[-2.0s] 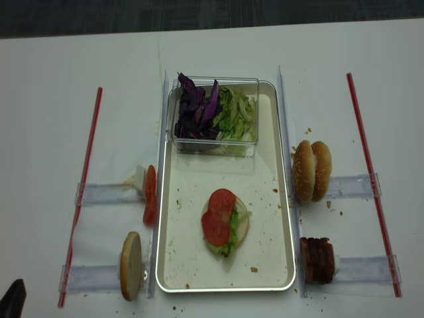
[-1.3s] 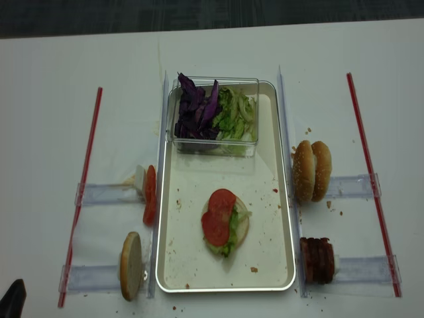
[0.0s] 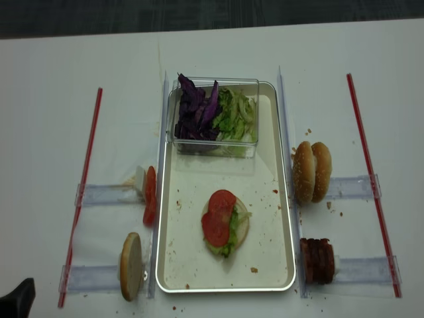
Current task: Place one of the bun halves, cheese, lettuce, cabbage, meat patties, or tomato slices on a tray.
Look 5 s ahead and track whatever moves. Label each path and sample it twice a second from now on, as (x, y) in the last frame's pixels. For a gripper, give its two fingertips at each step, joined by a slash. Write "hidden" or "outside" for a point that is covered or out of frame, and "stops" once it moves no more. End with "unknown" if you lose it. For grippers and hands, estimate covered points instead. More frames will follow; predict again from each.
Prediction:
black robot gripper: (0, 281)/(31, 279) (0, 317)/(42, 317) (9, 281)/(52, 280) (18, 246)/(63, 243) (32, 202)/(76, 199) (51, 151)/(89, 147) (73, 108)/(108, 106) (158, 105)/(188, 112) (186, 107)/(216, 117) (186, 113)/(213, 122) (187, 120)/(210, 128)

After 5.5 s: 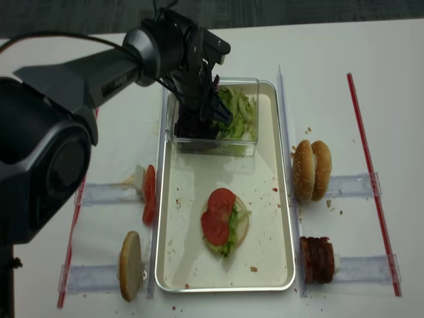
purple cabbage piece: (204, 109) (198, 106) (193, 102) (188, 99) (185, 94) (173, 141) (196, 166) (222, 192) (225, 202) (221, 205) (228, 218)
black robot gripper: (187, 127)/(207, 133) (186, 123)/(200, 128) (184, 119)/(193, 122) (182, 116)/(188, 118) (180, 114)/(185, 117) (167, 161)/(174, 164) (186, 189)/(193, 192) (210, 216)/(217, 220) (214, 223)/(221, 227) (211, 223)/(219, 227) (207, 223)/(224, 236)

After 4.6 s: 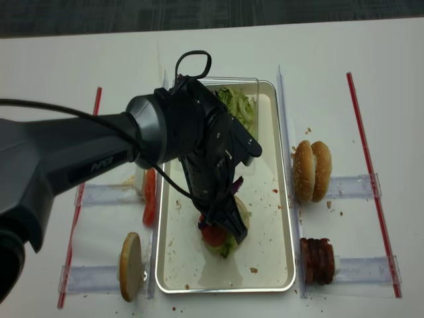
purple cabbage piece: (221, 205) (230, 221) stops
black robot gripper: (211, 223)/(218, 227) (206, 223)/(226, 238) (202, 218)/(227, 236) (201, 207)/(226, 220) (171, 161)/(201, 178) (63, 127)/(101, 131) (47, 164)/(87, 166) (35, 203)/(77, 205) (13, 270)/(57, 268) (3, 292)/(48, 291) (2, 277)/(44, 277)

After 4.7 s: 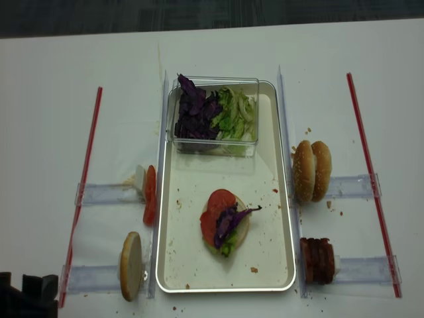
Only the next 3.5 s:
black robot gripper: (5, 274)/(52, 277) (0, 279)/(39, 278) (0, 285)/(31, 284) stops

